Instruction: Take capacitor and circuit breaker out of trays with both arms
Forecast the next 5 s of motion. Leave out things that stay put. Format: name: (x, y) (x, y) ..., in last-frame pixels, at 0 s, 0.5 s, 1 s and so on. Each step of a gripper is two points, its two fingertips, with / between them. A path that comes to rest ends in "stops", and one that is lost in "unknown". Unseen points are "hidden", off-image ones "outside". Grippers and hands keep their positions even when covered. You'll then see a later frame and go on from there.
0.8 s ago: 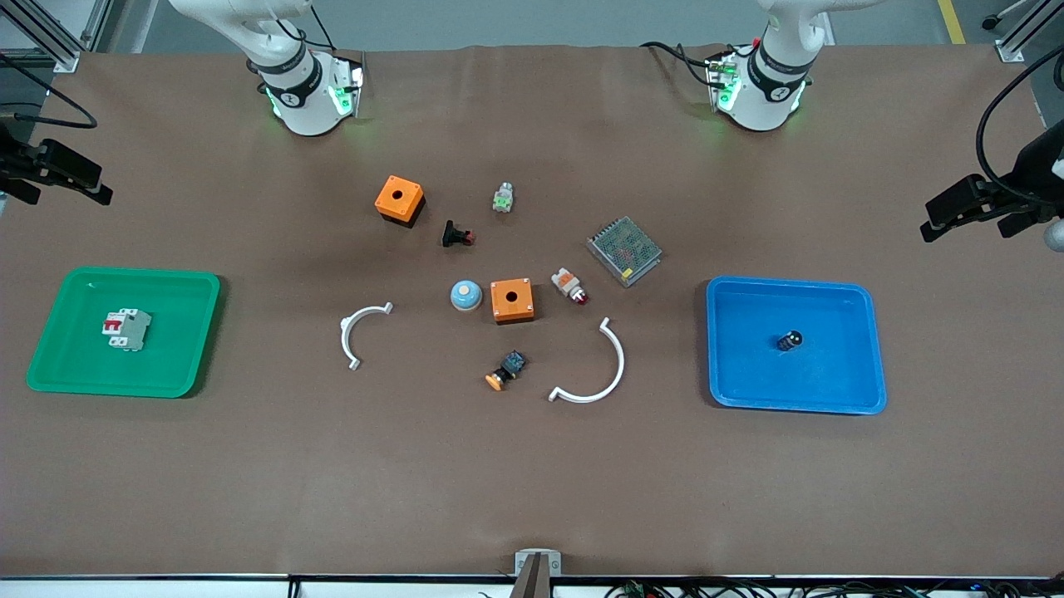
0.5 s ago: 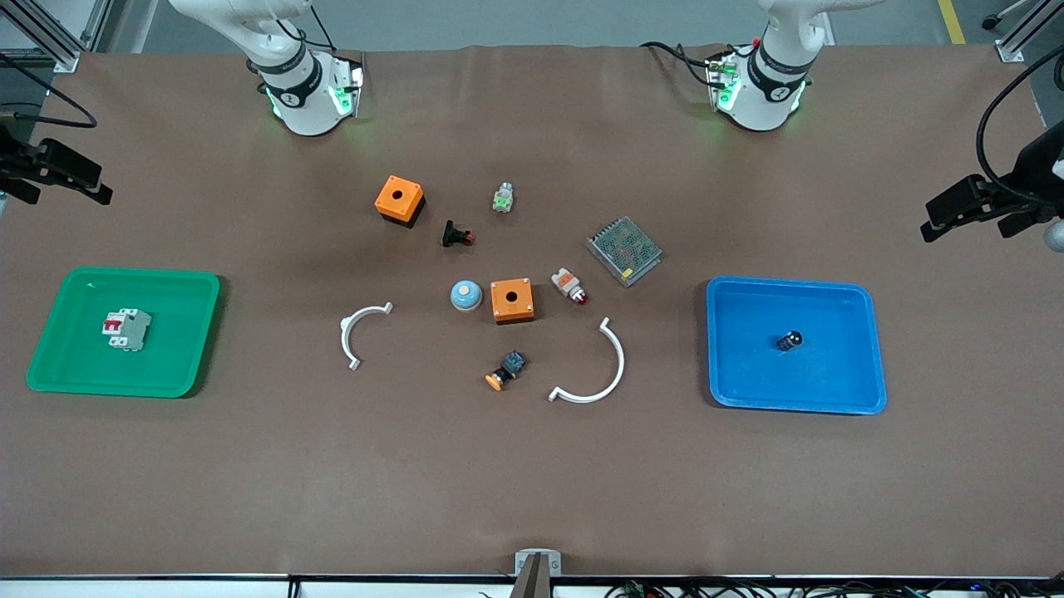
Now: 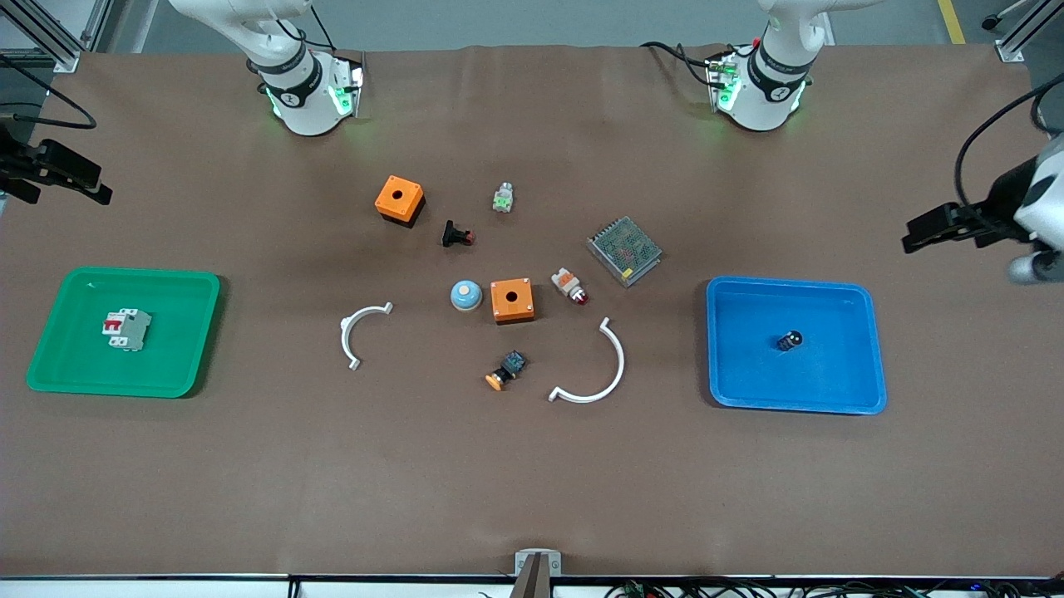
white and red circuit breaker: (126, 329) (126, 329) (126, 329) (126, 329) (126, 329) (126, 329) (130, 329) (151, 334) (225, 343) (360, 352) (399, 354)
small black capacitor: (790, 341) (790, 341) (790, 341) (790, 341) (790, 341) (790, 341) (788, 341) (772, 341) (728, 341) (654, 343) hidden
robot's left gripper: (908, 248)/(974, 242) (846, 292)/(901, 287) (804, 330)/(851, 326) (780, 342)/(824, 338) (770, 340)/(813, 338) (773, 338)/(809, 337) (779, 342)/(798, 341) (779, 344)/(795, 343) (725, 338)/(741, 334) (662, 339)/(678, 333) (605, 352)/(620, 346)
robot's right gripper: (41, 198)/(107, 199) (40, 206)/(105, 208) (45, 287)/(102, 295) (28, 318)/(79, 323) (74, 331)/(119, 332) (104, 335)/(144, 334) (128, 332)/(144, 331) (115, 338)/(133, 337) (236, 347)/(256, 348) (370, 353)/(388, 356) (399, 360)/(417, 362)

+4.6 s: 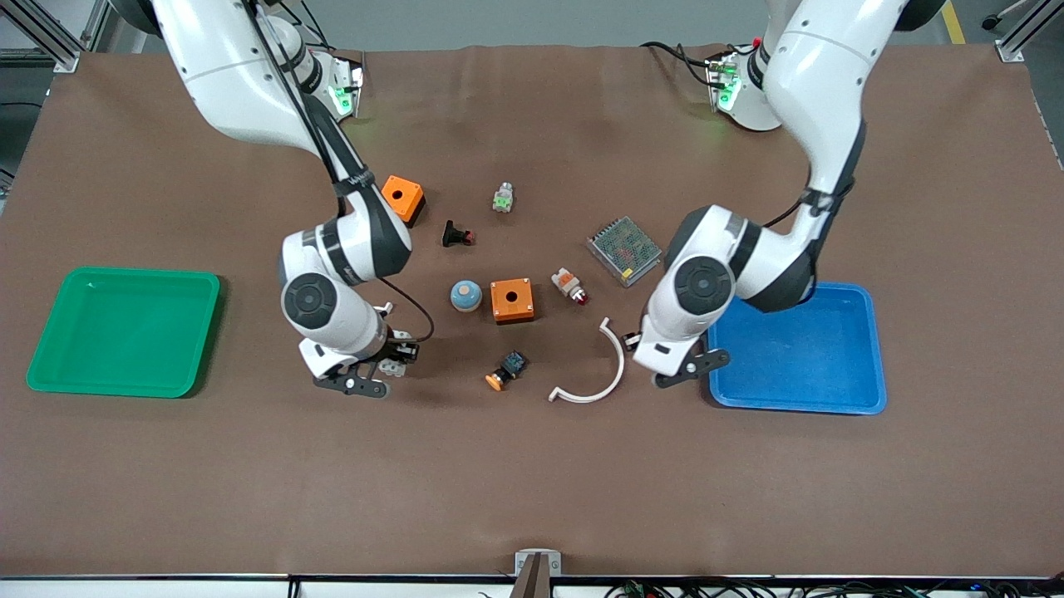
small black capacitor: (635, 344) hidden hidden hidden hidden (590, 349) stops
robot's left gripper: (644, 344)/(660, 338) (598, 354)/(614, 347) (584, 353)/(599, 347) (583, 352)/(597, 346) (575, 355)/(601, 344) (593, 342)/(637, 324) (662, 311)/(714, 300) (768, 267)/(825, 263) (894, 233)/(957, 228) (918, 253)/(985, 250) (912, 256)/(981, 256)
robot's right gripper: (385, 355)/(404, 358) (403, 359)/(421, 362) (397, 360)/(430, 364) (327, 347)/(378, 347) (178, 316)/(236, 314) (94, 290)/(152, 290) (92, 276)/(150, 275) (101, 267)/(159, 265) (90, 262)/(149, 261) (71, 259)/(132, 259) (50, 238)/(114, 238)

